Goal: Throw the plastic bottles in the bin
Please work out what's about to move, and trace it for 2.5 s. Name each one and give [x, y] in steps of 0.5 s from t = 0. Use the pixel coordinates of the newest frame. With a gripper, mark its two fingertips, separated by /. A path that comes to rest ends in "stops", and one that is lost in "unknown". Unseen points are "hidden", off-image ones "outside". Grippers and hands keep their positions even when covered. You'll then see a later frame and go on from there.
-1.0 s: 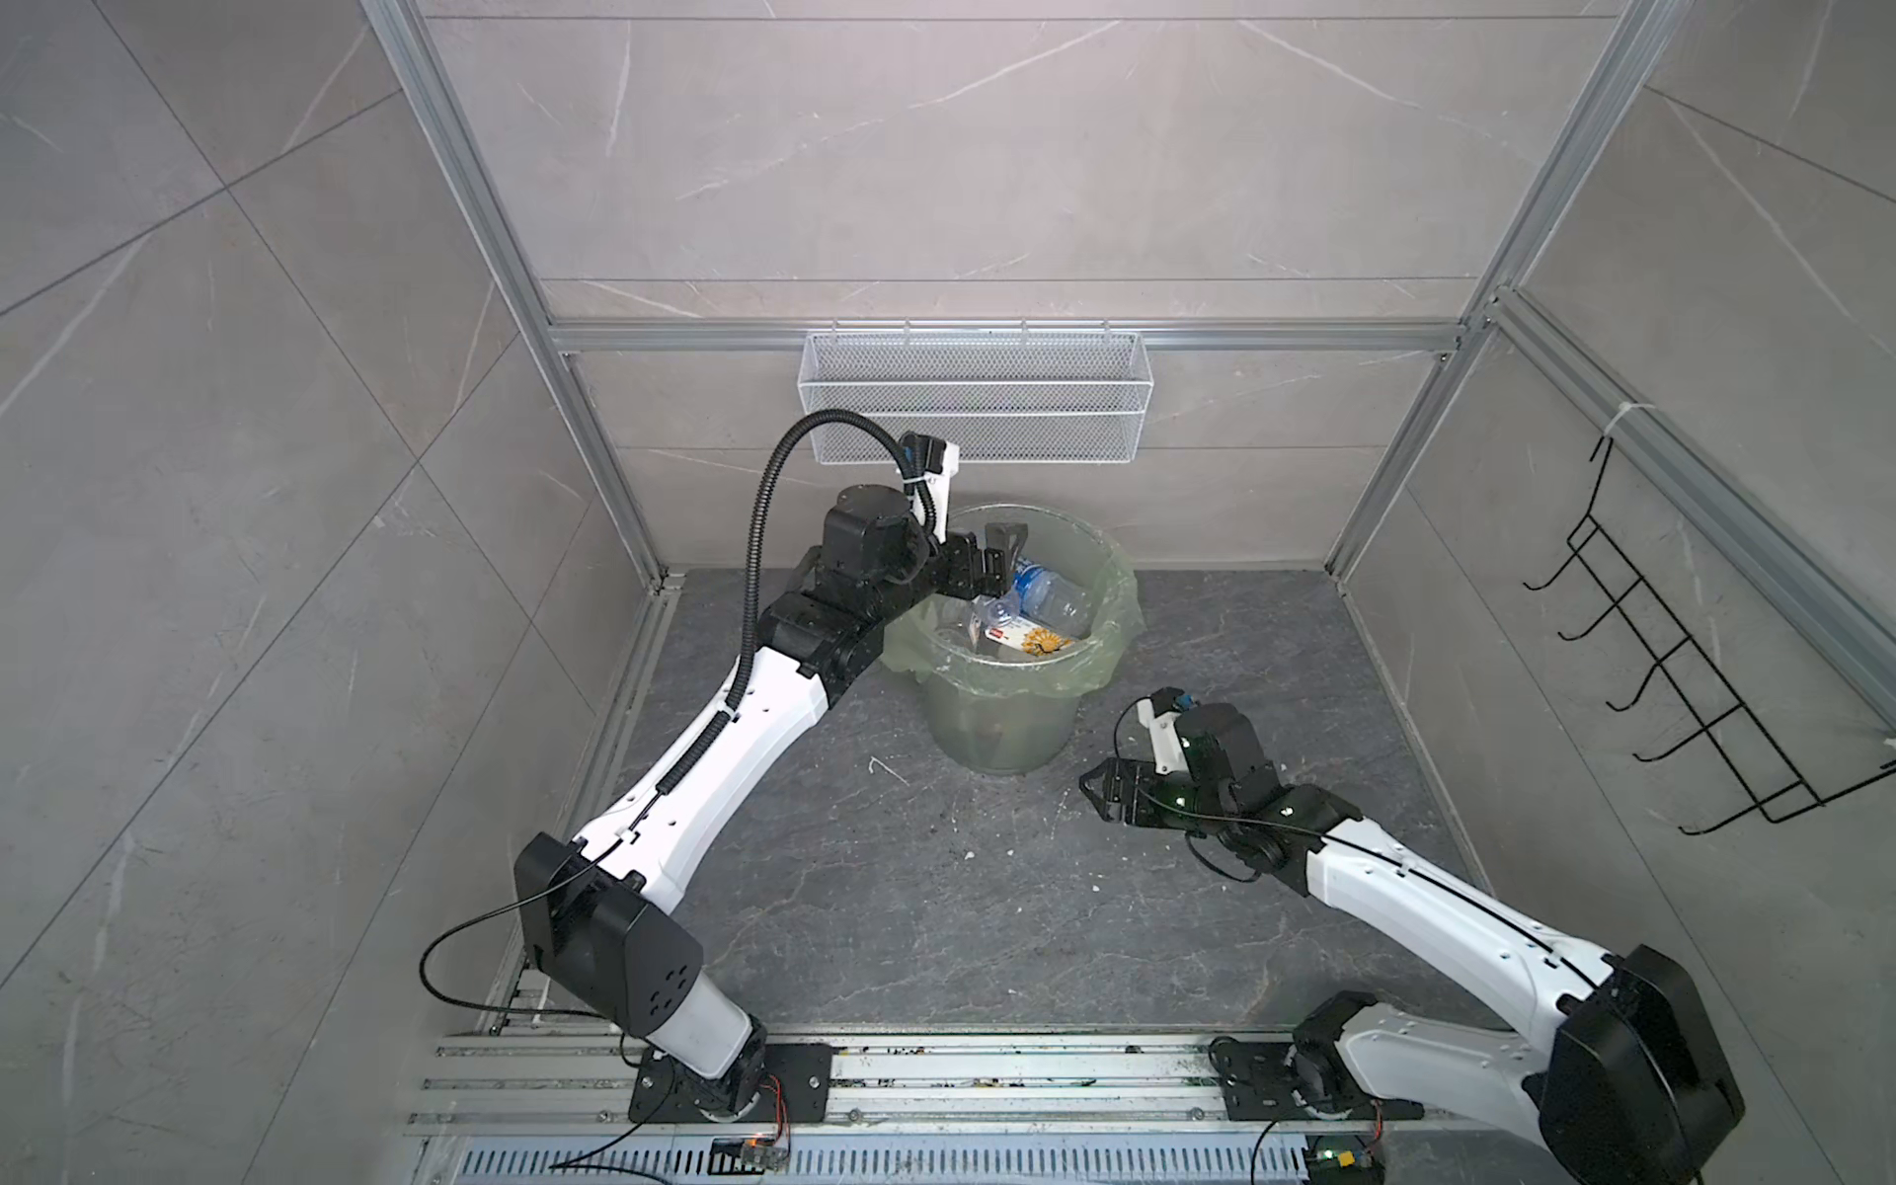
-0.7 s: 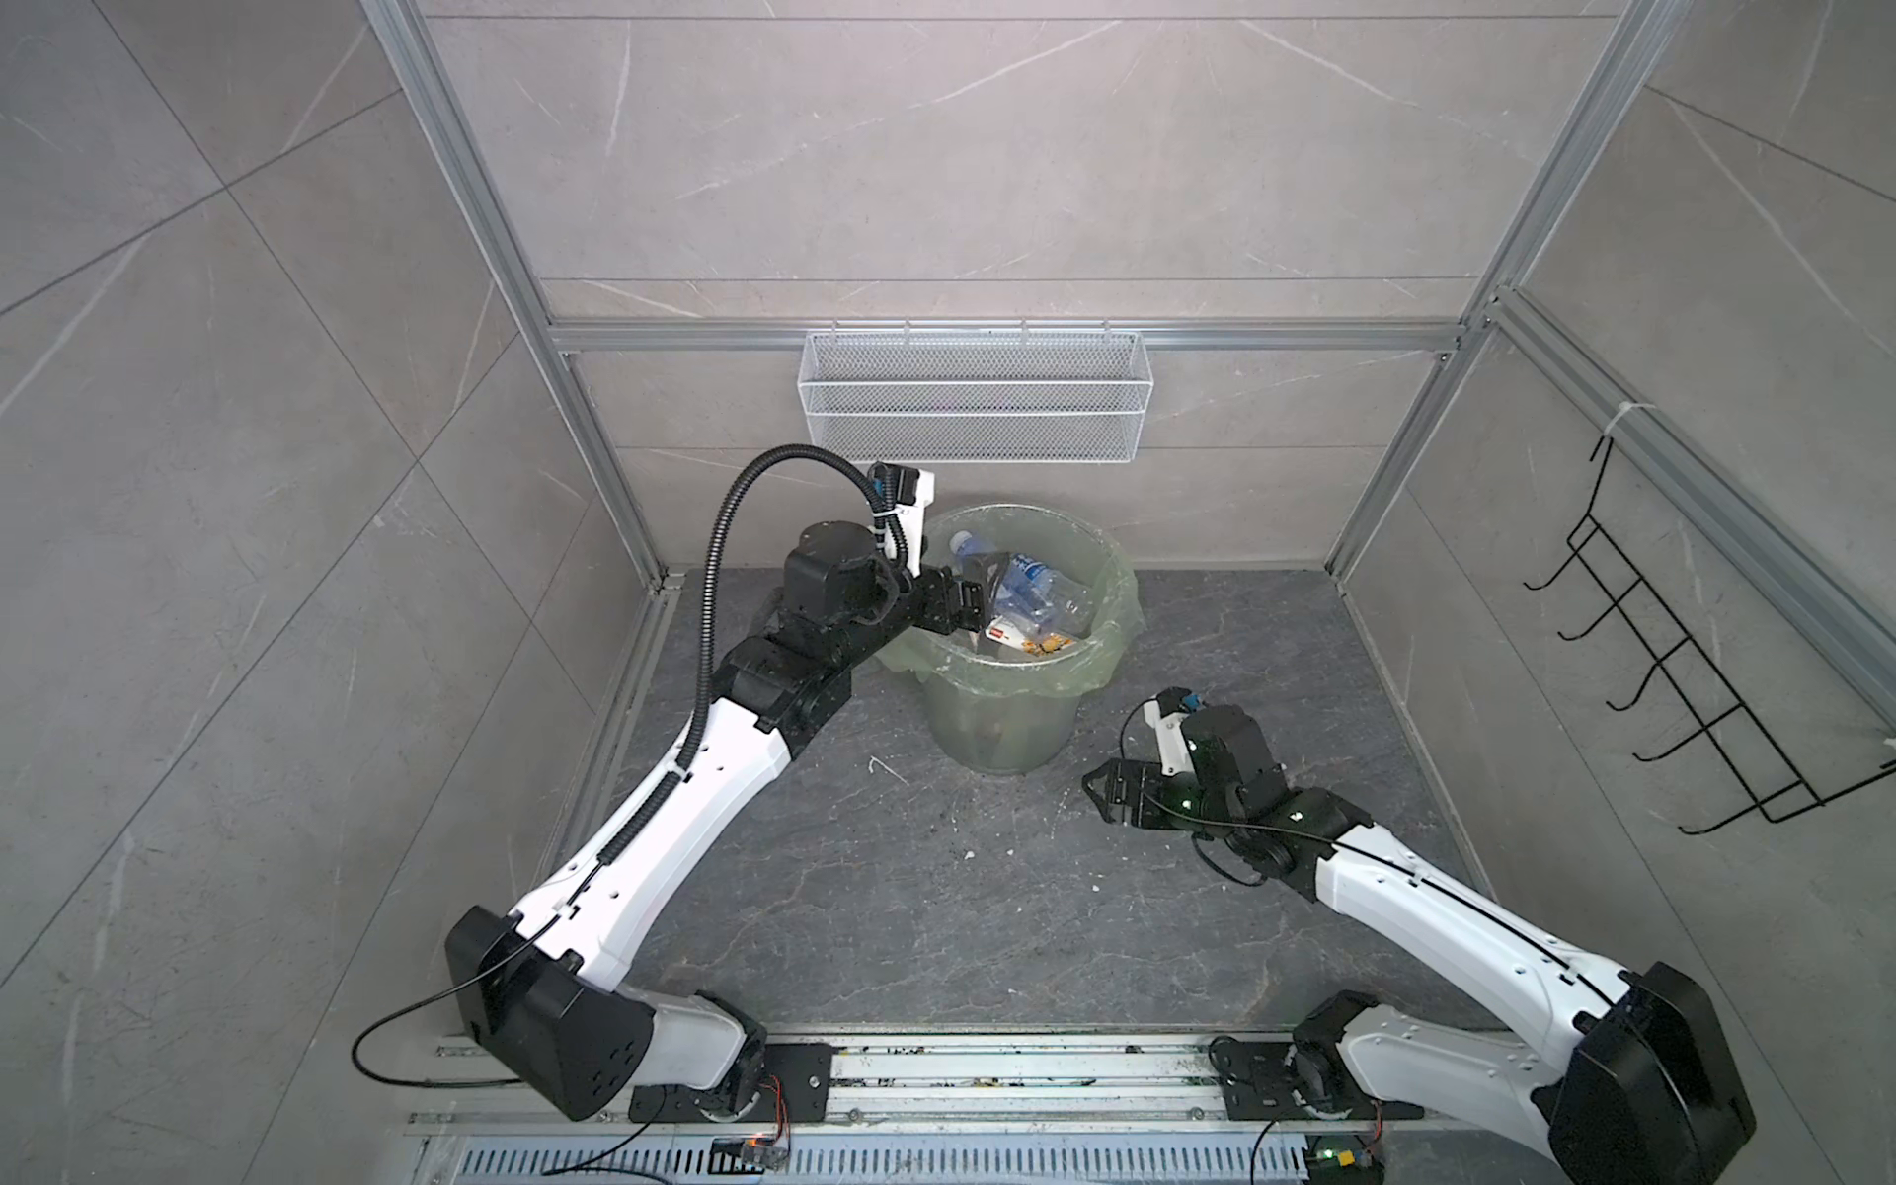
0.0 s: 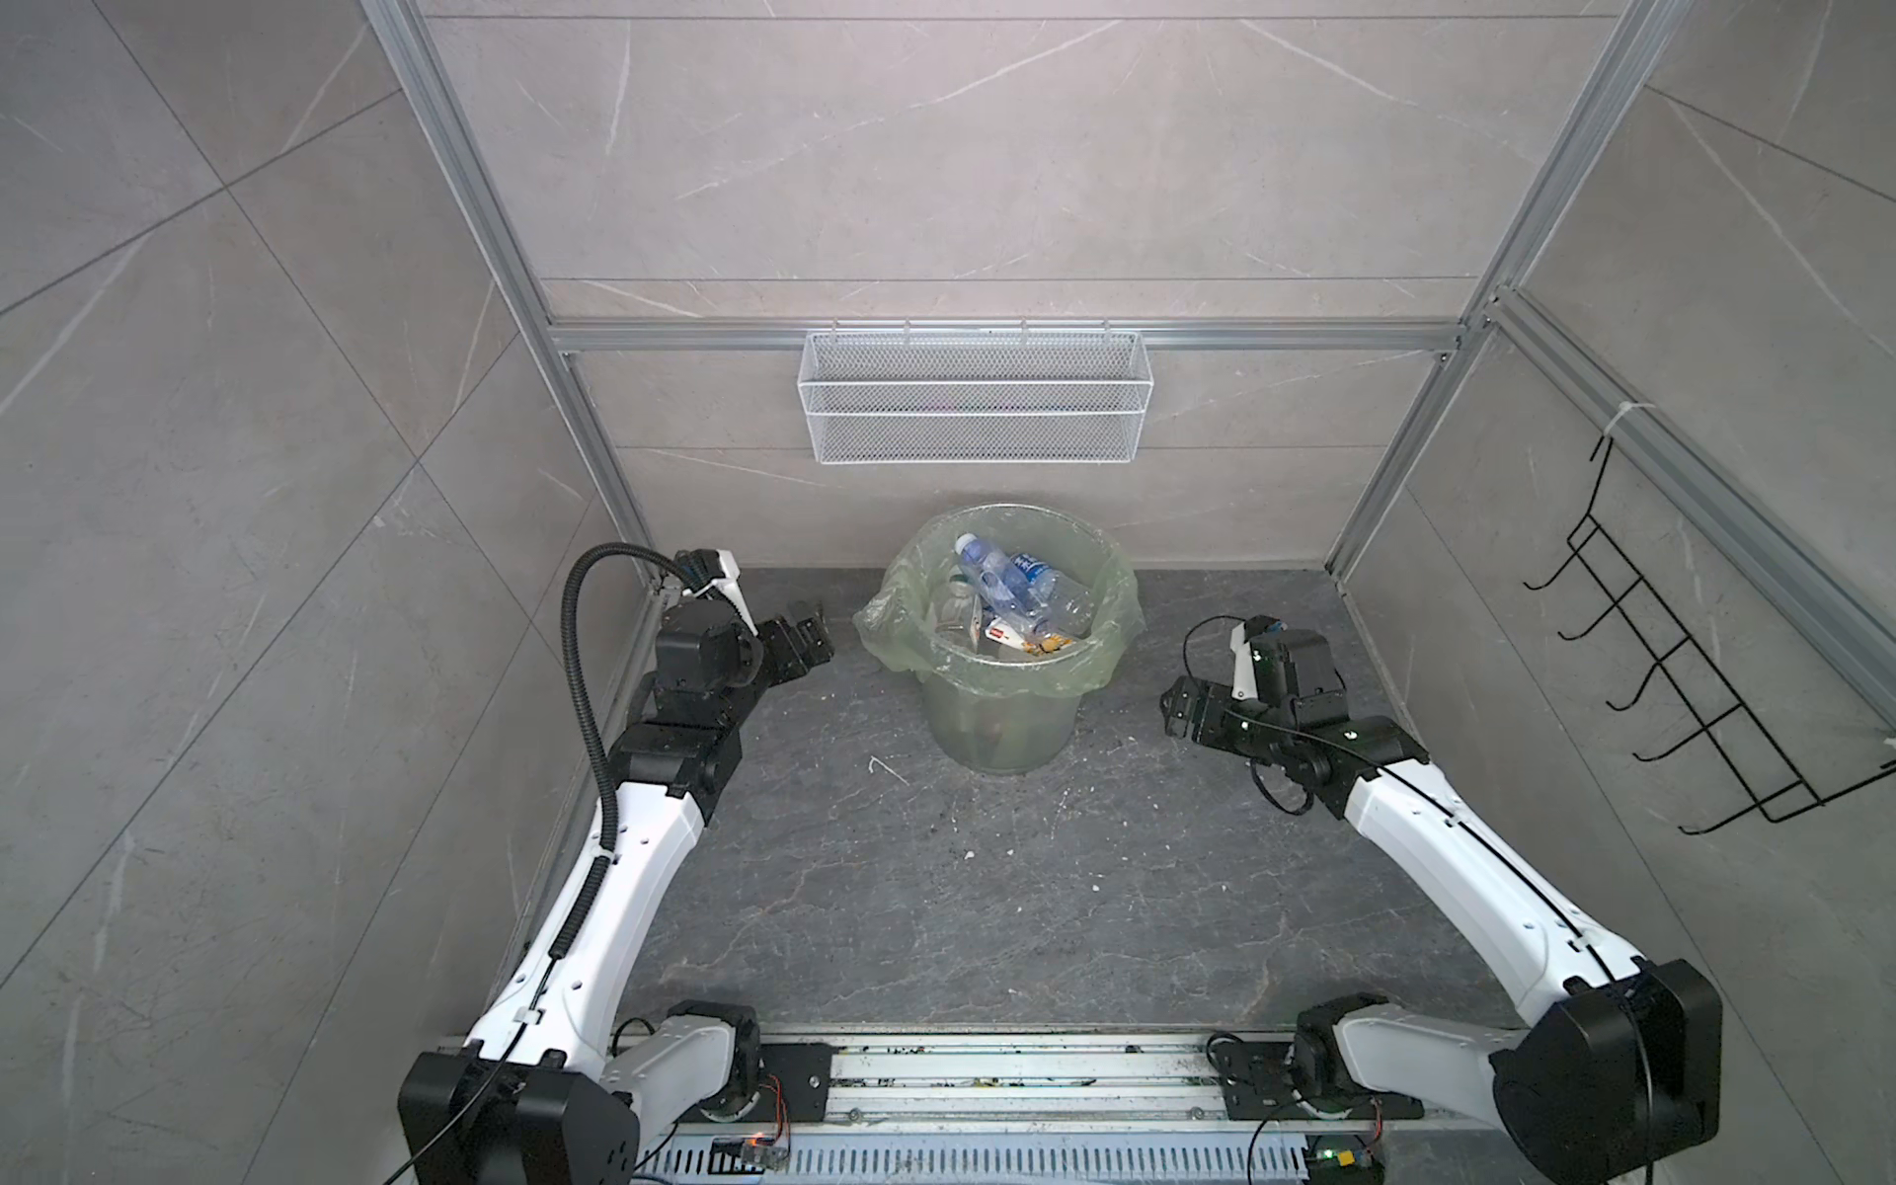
left gripper: [818, 613]/[829, 652] [805, 671]/[819, 709] [808, 730]/[818, 763] [802, 763]/[808, 796] stops
right gripper: [1167, 693]/[1164, 729] [1207, 672]/[1198, 710] [1199, 708]/[1192, 749] [1177, 720]/[1176, 761] stops

